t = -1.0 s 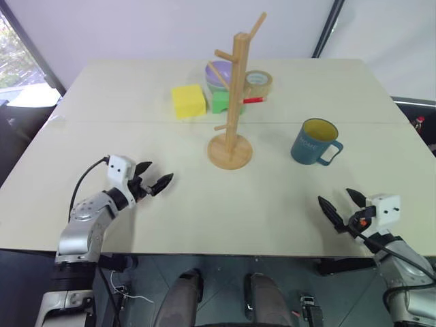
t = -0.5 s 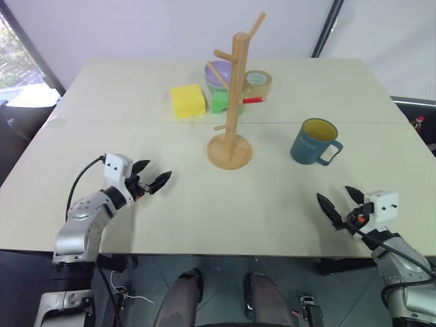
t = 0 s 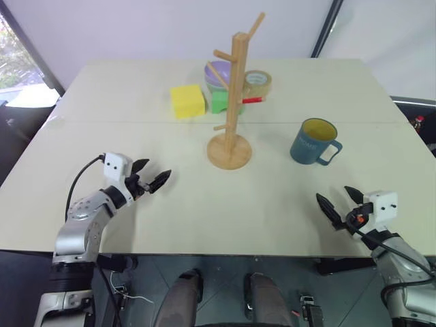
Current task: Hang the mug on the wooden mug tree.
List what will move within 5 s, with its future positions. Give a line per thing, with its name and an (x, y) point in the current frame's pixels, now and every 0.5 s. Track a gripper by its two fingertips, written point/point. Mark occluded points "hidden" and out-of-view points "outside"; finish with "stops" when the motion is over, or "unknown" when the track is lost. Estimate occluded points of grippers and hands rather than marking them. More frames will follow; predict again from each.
teal mug with yellow interior: (315, 142) (315, 142) (315, 142) (315, 142) (311, 142) (307, 142) (276, 137) (247, 129) (243, 126) (237, 127) (243, 127)
left gripper: (149, 159)/(171, 170) (158, 162)/(180, 176) (205, 168)/(221, 194) (236, 169)/(252, 202) (233, 166)/(249, 198) (228, 163)/(245, 194) (203, 151)/(220, 178) (183, 138)/(200, 165) (183, 134)/(201, 160) (182, 128)/(200, 154) (177, 123)/(198, 147)
right gripper: (316, 193)/(344, 186) (313, 190)/(341, 183) (318, 171)/(348, 170) (322, 159)/(343, 164) (322, 154)/(336, 157) (323, 151)/(330, 151) (295, 135)/(298, 131) (269, 119)/(271, 112) (264, 117)/(270, 104) (257, 118)/(268, 99) (265, 116)/(283, 93)

